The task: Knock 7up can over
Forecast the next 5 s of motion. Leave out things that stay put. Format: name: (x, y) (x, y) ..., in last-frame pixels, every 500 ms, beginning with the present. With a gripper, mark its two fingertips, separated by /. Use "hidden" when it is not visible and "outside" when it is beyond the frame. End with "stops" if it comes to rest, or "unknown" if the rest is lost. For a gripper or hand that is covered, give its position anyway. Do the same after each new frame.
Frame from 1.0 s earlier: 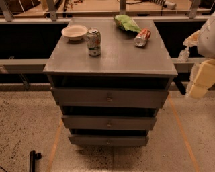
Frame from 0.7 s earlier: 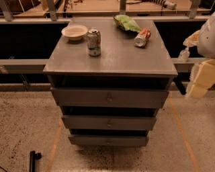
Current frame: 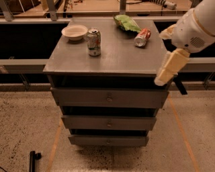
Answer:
robot gripper: (158, 83)/(160, 36) (139, 73)/(147, 33) (127, 67)/(140, 30) (121, 63)/(138, 29) (116, 60)/(136, 29) (107, 54)/(126, 27) (96, 51)/(113, 28) (92, 50)/(106, 29) (87, 45)/(96, 32) (88, 44)/(93, 32) (91, 44)/(95, 31)

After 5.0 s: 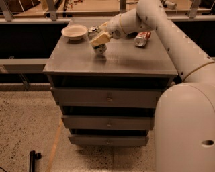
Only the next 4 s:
silver and green 7up can: (97, 40) (104, 41) (109, 42) (113, 43) (113, 46) (112, 48) (112, 51) stops
robot gripper: (91, 44)/(95, 31) (99, 46)/(101, 32) (104, 48)/(107, 34) (108, 49)/(111, 36) (108, 52)/(111, 39) (108, 55)/(110, 42) (108, 60)/(111, 39) (110, 61)/(114, 36) (113, 59)/(118, 35)

